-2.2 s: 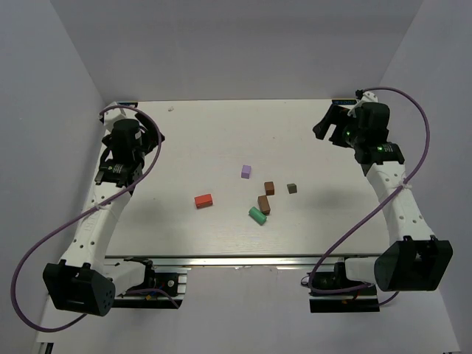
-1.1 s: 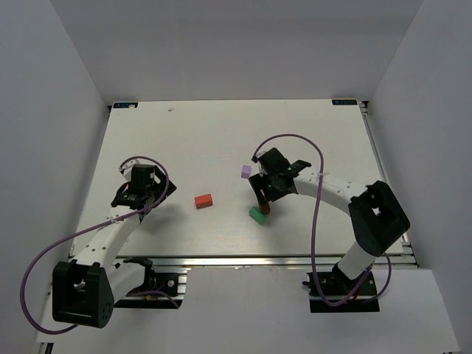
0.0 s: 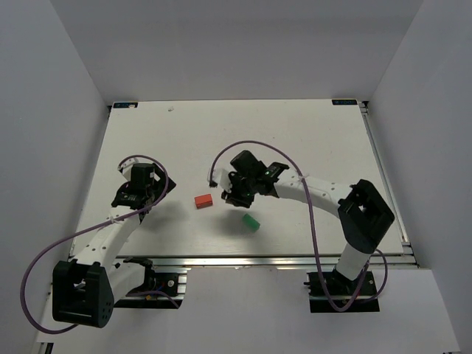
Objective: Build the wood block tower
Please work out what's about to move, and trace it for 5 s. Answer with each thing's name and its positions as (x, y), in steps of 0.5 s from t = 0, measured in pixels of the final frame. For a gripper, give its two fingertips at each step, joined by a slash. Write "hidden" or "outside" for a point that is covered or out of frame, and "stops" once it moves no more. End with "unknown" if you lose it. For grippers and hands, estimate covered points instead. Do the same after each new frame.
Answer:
long brown block: (230, 198) hidden hidden hidden (208, 212) stops
red rectangular block: (204, 201) (204, 201) hidden hidden (197, 180) (197, 180) (197, 182) (198, 190) (200, 197) (201, 202) (202, 203)
green cylinder: (251, 222) (245, 229) (239, 235) (236, 238) (238, 237) (241, 233) (245, 229) (248, 226) (248, 225) (247, 226) (245, 228)
robot's left gripper: (154, 199)/(171, 183) (145, 203)/(161, 185) (142, 206)/(157, 187) (145, 204)/(160, 186) (161, 177)/(177, 162) (186, 167)/(195, 161) (190, 174)/(195, 170) (194, 184)/(197, 182) (193, 190)/(195, 188) (192, 198)/(194, 196) (191, 198)/(193, 197)
robot's right gripper: (235, 205)/(236, 196) (219, 224)/(216, 215) (211, 217)/(208, 209) (216, 227)/(208, 206) (217, 225)/(217, 201) (218, 221)/(223, 200) (216, 223)/(222, 203) (216, 218)/(222, 203) (214, 214)/(219, 202) (212, 215)/(218, 203) (211, 216)/(217, 205)

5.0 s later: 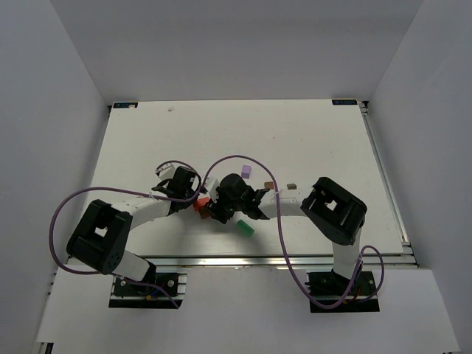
green cylinder: (246, 228) (243, 231) (242, 233) (241, 233) (242, 232) (244, 230) (245, 229) (243, 230) (241, 232) (240, 223) (239, 207)
robot's left gripper: (191, 198)/(193, 197) (193, 199)/(195, 197) (193, 199)/(195, 197) (193, 198)/(195, 197) (194, 198)/(196, 197) (186, 199)/(192, 195) (173, 185)/(194, 172) (190, 182)/(212, 175) (193, 190)/(214, 184) (201, 193)/(221, 189) (222, 196)/(237, 196)
robot's right gripper: (211, 216)/(217, 205) (211, 216)/(216, 206) (211, 216)/(216, 206) (211, 217)/(216, 206) (211, 217)/(216, 206) (211, 218)/(218, 203) (239, 217)/(253, 197) (246, 232)/(256, 214) (241, 241)/(248, 227) (242, 234)/(245, 226) (238, 212)/(242, 205)

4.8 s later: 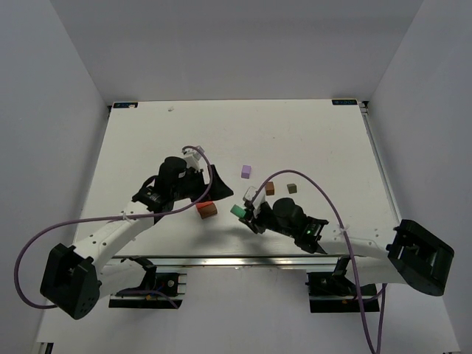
green cylinder: (240, 212) (239, 203) (238, 202) (237, 201) (216, 188) (198, 199) (203, 201) stops
robot's left gripper: (215, 194)/(233, 192) (224, 197)/(236, 197) (230, 197)/(238, 197) (232, 198)/(237, 197) (212, 184)/(219, 183) (190, 195)/(199, 193) (196, 195)/(205, 195) (199, 192)/(208, 192) (199, 196)/(208, 196) stops
robot's right gripper: (239, 218)/(243, 210) (238, 208)/(243, 200) (236, 206)/(240, 199) (235, 206)/(240, 198) (237, 211)/(251, 192) (261, 197)/(280, 184) (262, 200)/(282, 187) stops

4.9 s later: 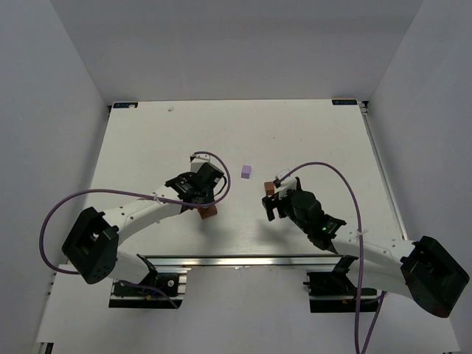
small brown cube: (269, 188) (269, 188) (269, 188) (269, 188) (269, 188) hidden hidden hidden (231, 176) (216, 187) (202, 196)
robot's left gripper: (199, 197)/(208, 197) (200, 198)/(209, 197) (197, 198)/(210, 198) (194, 197)/(214, 197) (183, 172)/(207, 166) (166, 175)/(188, 164) (167, 174)/(188, 163) (169, 175)/(190, 165) (170, 183)/(191, 173) (168, 182)/(188, 172) (160, 186)/(179, 174)
robot's right gripper: (263, 201)/(283, 189) (262, 202)/(281, 189) (261, 203)/(279, 190) (259, 205)/(277, 191) (262, 189)/(282, 181) (262, 190)/(278, 185) (265, 189)/(276, 186) (264, 188)/(271, 185) (241, 181)/(242, 172) (216, 195)/(213, 187) (205, 199)/(201, 192)

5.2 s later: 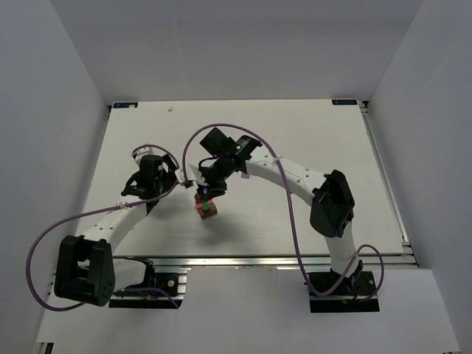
robot's left gripper: (159, 186)/(179, 174) (158, 185)/(177, 173) (158, 185)/(177, 173) (158, 185)/(177, 173) (158, 185)/(177, 173) (157, 185)/(177, 173) (157, 185)/(177, 173) (157, 185)/(177, 173) (157, 185)/(177, 173) (157, 183)/(176, 171) (154, 175)/(174, 162)
robot's right gripper: (205, 200)/(201, 192) (204, 200)/(201, 192) (202, 198)/(199, 190) (204, 199)/(201, 191) (203, 199)/(201, 192) (203, 199)/(200, 192) (203, 201)/(200, 194) (204, 203)/(201, 193) (207, 208)/(200, 188) (216, 201)/(209, 177) (240, 137)/(260, 129)

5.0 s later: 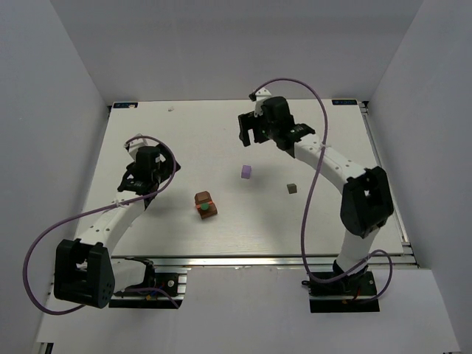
purple cube: (246, 172) (246, 172) (248, 171) (250, 168) (232, 172) hidden hidden hidden hidden hidden hidden
robot's left gripper: (154, 175)/(174, 162) (153, 175)/(173, 162) (153, 176)/(173, 163) (153, 176)/(173, 163) (154, 175)/(174, 163) (155, 176)/(175, 164) (155, 177)/(175, 166) (148, 179)/(168, 166) (145, 181)/(164, 167) stops
robot's right gripper: (240, 137)/(260, 130) (241, 163)/(260, 162) (243, 168)/(255, 167) (246, 165)/(254, 163) (231, 163)/(235, 156) (208, 179)/(206, 170) (197, 196)/(194, 188) stops

